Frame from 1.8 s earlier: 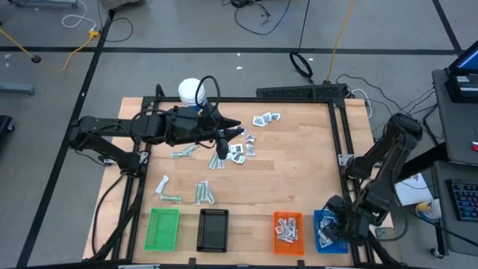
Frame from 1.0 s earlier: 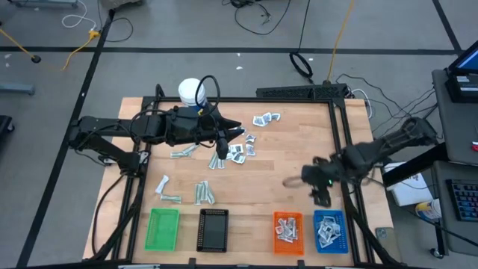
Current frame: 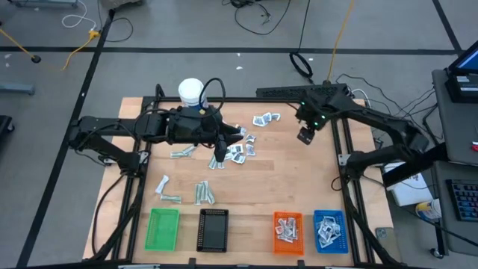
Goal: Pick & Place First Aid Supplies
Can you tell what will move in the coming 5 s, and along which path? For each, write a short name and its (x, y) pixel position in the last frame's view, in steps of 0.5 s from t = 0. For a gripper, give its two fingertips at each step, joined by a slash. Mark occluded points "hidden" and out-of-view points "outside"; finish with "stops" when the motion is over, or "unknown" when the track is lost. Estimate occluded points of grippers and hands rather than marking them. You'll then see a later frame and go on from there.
small white wipe packet: (276, 117) (276, 117) hidden hidden hidden hidden (283, 116) (267, 119) (257, 131) (252, 144) (247, 155)
robot's left gripper: (241, 130)/(244, 136) (241, 122)/(244, 128) (241, 126)/(243, 132) (241, 126)/(243, 132) (239, 128)/(241, 134) (239, 128)/(241, 134) (239, 128)/(241, 134) (242, 124)/(244, 130) (244, 128)/(244, 137) (244, 137)/(243, 151) (248, 148)/(246, 163)
robot's right gripper: (303, 133)/(308, 126) (277, 107)/(281, 100) (276, 114)/(280, 107) (275, 117)/(277, 112) (275, 115)/(277, 113) (278, 111)/(278, 111) (290, 113)/(290, 113) (267, 119)/(267, 119) (257, 138)/(257, 138) (250, 151)/(250, 151) (249, 153)/(249, 153)

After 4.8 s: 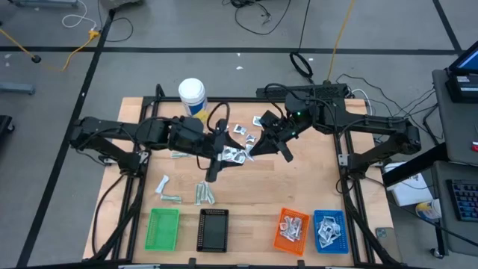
small white wipe packet: (248, 152) (245, 158) (241, 164) (231, 171) (196, 178) (199, 201) (211, 224) hidden (215, 223) stops
robot's left gripper: (246, 148)/(243, 164) (249, 151)/(248, 162) (248, 159)/(248, 159) (237, 166)/(237, 166) (199, 173)/(199, 173) (205, 194)/(205, 194) (215, 220)/(216, 220) (215, 220)/(218, 224) (222, 188)/(228, 197) (228, 162)/(232, 172) (231, 143)/(232, 154)
robot's right gripper: (250, 153)/(250, 153) (246, 159)/(246, 159) (246, 160)/(246, 160) (264, 156)/(261, 148) (268, 145)/(264, 135) (267, 141)/(263, 131) (269, 136)/(265, 126) (269, 136)/(265, 126) (270, 139)/(267, 129) (266, 142)/(265, 133) (264, 119)/(271, 112)

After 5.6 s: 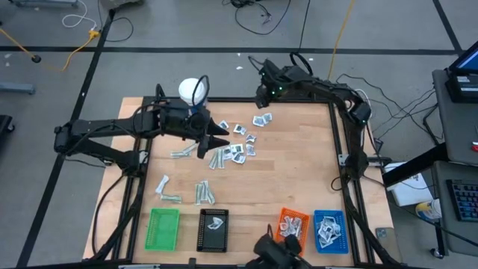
small white wipe packet: (267, 117) hidden hidden hidden (276, 116) (258, 123) (241, 132) (241, 132) (241, 133) hidden hidden
robot's left gripper: (230, 133)/(230, 142) (230, 134)/(230, 143) (230, 135)/(229, 144) (229, 137)/(228, 146) (229, 132)/(229, 141) (232, 127)/(230, 136) (234, 123)/(234, 133) (241, 128)/(240, 138) (240, 134)/(240, 134) (221, 144)/(221, 144) (202, 158)/(202, 158)
robot's right gripper: (263, 103)/(272, 99) (264, 119)/(273, 114) (265, 123)/(270, 120) (271, 122)/(271, 121) (277, 122)/(277, 122) (257, 125)/(257, 125) (242, 137)/(242, 137) (240, 139)/(240, 139) (240, 140)/(240, 139) (249, 140)/(249, 131) (259, 133)/(258, 122)

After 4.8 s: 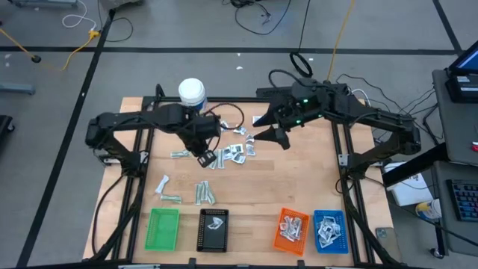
robot's left gripper: (203, 153)/(203, 153) (209, 180)/(209, 180) (207, 212)/(207, 212) (213, 225)/(213, 225) (212, 217)/(218, 226) (230, 192)/(236, 207) (238, 162)/(242, 179) (227, 134)/(228, 149) (222, 126)/(222, 140) stops
robot's right gripper: (254, 137)/(253, 126) (266, 129)/(264, 117) (267, 129)/(264, 116) (267, 130)/(265, 118) (267, 131)/(265, 119) (269, 134)/(266, 121) (260, 137)/(258, 124) (253, 130)/(252, 117) (252, 120)/(257, 110) (255, 101)/(262, 94) (253, 90)/(262, 87)

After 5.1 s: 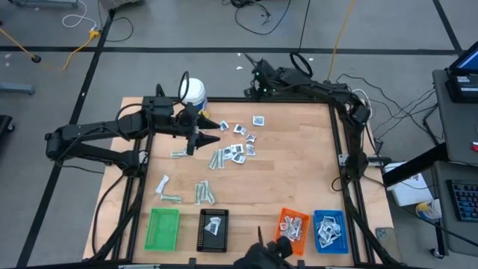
small white wipe packet: (258, 121) (258, 121) (259, 122) (261, 124) (258, 123) (252, 131) (242, 145) (241, 156) (242, 160) (241, 164) hidden
robot's left gripper: (221, 126)/(220, 138) (221, 126)/(220, 138) (220, 124)/(220, 135) (220, 124)/(220, 135) (221, 123)/(220, 134) (222, 124)/(220, 134) (225, 135)/(225, 148) (239, 150)/(241, 165) (244, 159)/(246, 167) (244, 166)/(244, 166) (223, 178)/(223, 178)
robot's right gripper: (253, 94)/(263, 92) (258, 112)/(267, 110) (260, 119)/(265, 117) (262, 120)/(262, 120) (260, 107)/(261, 107) (253, 125)/(253, 125) (243, 142)/(243, 142) (243, 153)/(243, 153) (244, 158)/(244, 157) (244, 162)/(244, 162) (256, 156)/(257, 143)

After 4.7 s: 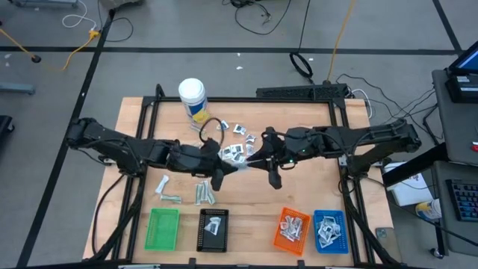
small white wipe packet: (240, 166) hidden hidden hidden hidden (220, 225) stops
robot's left gripper: (238, 169)/(238, 169) (219, 185)/(219, 185) (211, 208)/(211, 208) (209, 224)/(209, 224) (209, 216)/(214, 227) (232, 184)/(237, 199) (228, 160)/(231, 175) (215, 149)/(216, 163) (208, 143)/(207, 157) (208, 137)/(207, 150) (213, 137)/(215, 148)
robot's right gripper: (247, 164)/(247, 160) (263, 145)/(264, 129) (273, 137)/(273, 120) (273, 137)/(273, 121) (273, 139)/(274, 122) (273, 141)/(273, 125) (269, 150)/(269, 135) (277, 160)/(276, 148) (291, 154)/(292, 142) (299, 142)/(302, 131) (304, 134)/(311, 125)

